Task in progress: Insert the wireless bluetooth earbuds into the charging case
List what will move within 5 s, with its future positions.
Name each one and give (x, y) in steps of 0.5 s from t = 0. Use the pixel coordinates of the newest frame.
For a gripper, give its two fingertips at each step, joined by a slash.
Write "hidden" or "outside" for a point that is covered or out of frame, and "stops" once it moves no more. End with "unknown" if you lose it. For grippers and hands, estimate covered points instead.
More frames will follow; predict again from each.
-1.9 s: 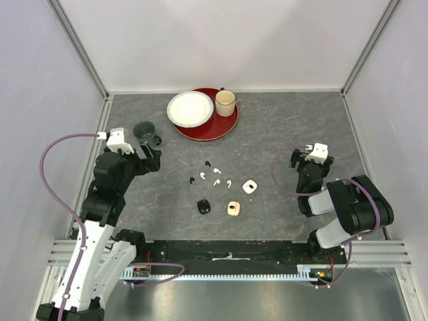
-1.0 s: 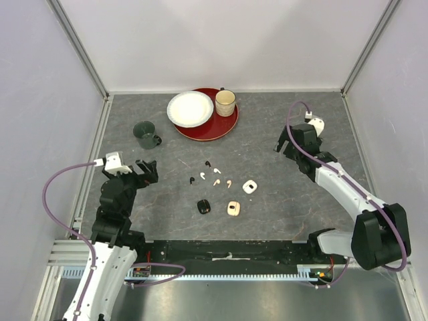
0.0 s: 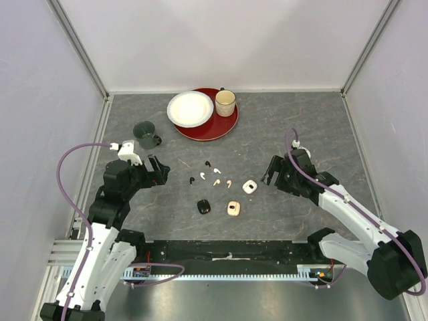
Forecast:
white charging case: (249, 187) (249, 187) (249, 187) (249, 187) (249, 187) (249, 187) (249, 187) (249, 187) (250, 187) (249, 184) (247, 172)
robot's left gripper: (148, 170)/(168, 167) (148, 169)/(168, 167) (149, 169)/(168, 167) (148, 169)/(168, 167) (149, 169)/(168, 167) (149, 169)/(169, 167) (148, 169)/(168, 167) (148, 170)/(168, 167) (145, 168)/(165, 165) (155, 166)/(173, 166) (173, 165)/(188, 168)
robot's right gripper: (263, 180)/(282, 187) (271, 158)/(288, 173) (273, 166)/(289, 182) (249, 172)/(265, 184) (247, 177)/(262, 189) (246, 178)/(259, 190) (246, 179)/(258, 191) (247, 181)/(258, 192) (247, 183)/(256, 192) (246, 184)/(254, 191) (240, 163)/(245, 172)

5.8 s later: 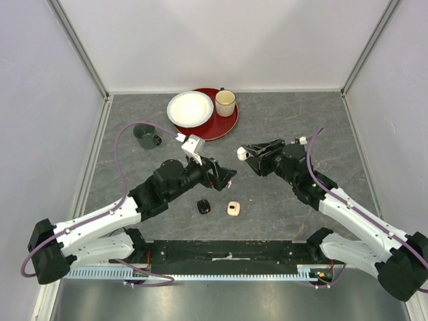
white charging case: (243, 154) (241, 154) (239, 155) (239, 155) (236, 155) (224, 156) (220, 159) (222, 161) stops
robot's left gripper: (219, 162)/(235, 170) (230, 156)/(246, 163) (235, 153)/(247, 159) (239, 155)/(244, 157) (238, 155)/(243, 157) (209, 146)/(212, 150) (221, 161)/(222, 165) stops
robot's right gripper: (244, 147)/(245, 157) (241, 149)/(242, 159) (240, 150)/(241, 160) (239, 151)/(241, 161) (237, 148)/(242, 167) (233, 143)/(238, 156) (230, 151)/(233, 162) (220, 160)/(224, 171) stops

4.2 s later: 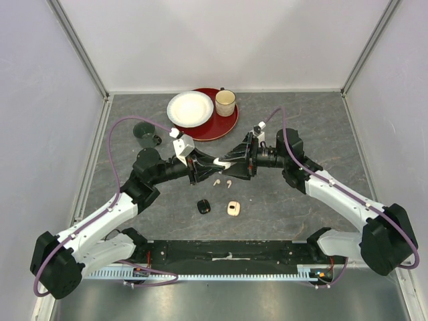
white charging case: (222, 162) (223, 162) (223, 162) (223, 162) (223, 161) (223, 161) (223, 161) (224, 161) (223, 163) (209, 170) (205, 173)
robot's left gripper: (221, 162)/(223, 167) (221, 164)/(223, 168) (220, 159)/(224, 168) (219, 159)/(223, 169) (224, 161)/(226, 169) (225, 162)/(227, 166) (227, 162)/(228, 167) (227, 163)/(228, 167) (227, 166)/(228, 170) (209, 169)/(211, 174) (201, 173)/(203, 178)
robot's right gripper: (220, 160)/(223, 172) (222, 161)/(223, 170) (222, 161)/(223, 170) (224, 157)/(223, 167) (223, 157)/(222, 167) (223, 158)/(222, 168) (224, 159)/(222, 169) (224, 159)/(222, 169) (221, 155)/(221, 171) (225, 149)/(237, 153) (218, 172)/(232, 164)

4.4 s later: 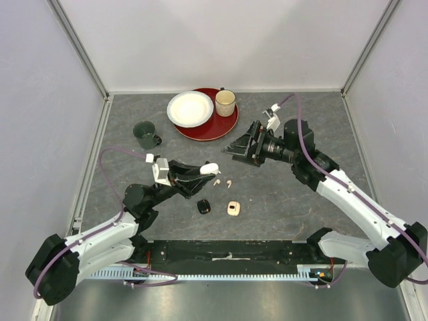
white charging case: (209, 169) (206, 173) (202, 177) (200, 180) (200, 180) (201, 180) (201, 179) (201, 179) (202, 179) (195, 177) (189, 175)
robot's left gripper: (212, 169)/(214, 174) (201, 172)/(203, 178) (203, 175)/(205, 180) (205, 180)/(207, 185) (205, 180)/(207, 186) (205, 180)/(207, 186) (206, 179)/(208, 184) (205, 178)/(207, 184) (207, 181)/(208, 187) (202, 178)/(204, 183) (194, 177)/(196, 182)
robot's right gripper: (224, 150)/(233, 157) (221, 170)/(235, 163) (204, 183)/(219, 173) (202, 178)/(217, 168) (202, 180)/(216, 170) (204, 181)/(217, 171) (203, 179)/(218, 170) (201, 179)/(217, 170) (200, 168)/(216, 162) (201, 165)/(215, 158) (215, 147)/(230, 148)

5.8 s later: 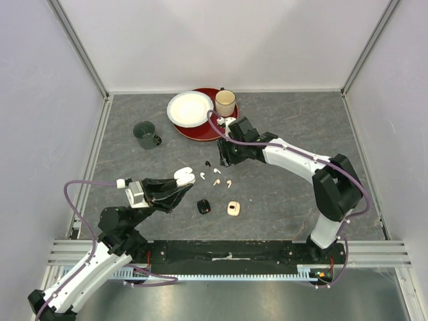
white charging case: (185, 177) (181, 176) (177, 174) stops
white earbud: (217, 171) (217, 171) (217, 171) (217, 171) (218, 171) (225, 171) stops
robot's left gripper: (189, 178)/(192, 183) (186, 176)/(189, 181) (182, 175)/(185, 180) stops
robot's right gripper: (221, 164)/(231, 160) (217, 169)/(225, 164) (215, 172)/(222, 166) (215, 172)/(220, 168) (217, 170)/(220, 168) (225, 167)/(229, 167) (224, 168)/(231, 166) (223, 169)/(229, 166) stops

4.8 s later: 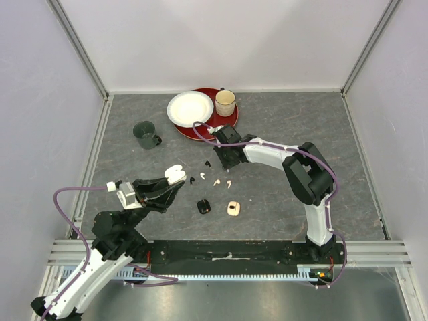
white charging case: (175, 174) (176, 174) (178, 173) (180, 171) (182, 172) (183, 173) stops
white earbud: (227, 169) (227, 169) hidden (224, 140) (205, 154) (196, 162) (189, 168) (186, 171) stops
robot's left gripper: (180, 175)/(183, 180) (181, 175)/(184, 179) (183, 174)/(186, 178) (185, 172)/(188, 177) (187, 174)/(190, 178) (189, 176)/(191, 181) stops
robot's right gripper: (225, 167)/(228, 166) (225, 167)/(227, 165) (228, 146)/(231, 146) (225, 141)/(228, 140) (203, 155)/(207, 153) (190, 164)/(193, 161) (186, 168)/(189, 165) (186, 169)/(189, 166) (186, 170)/(189, 167) stops

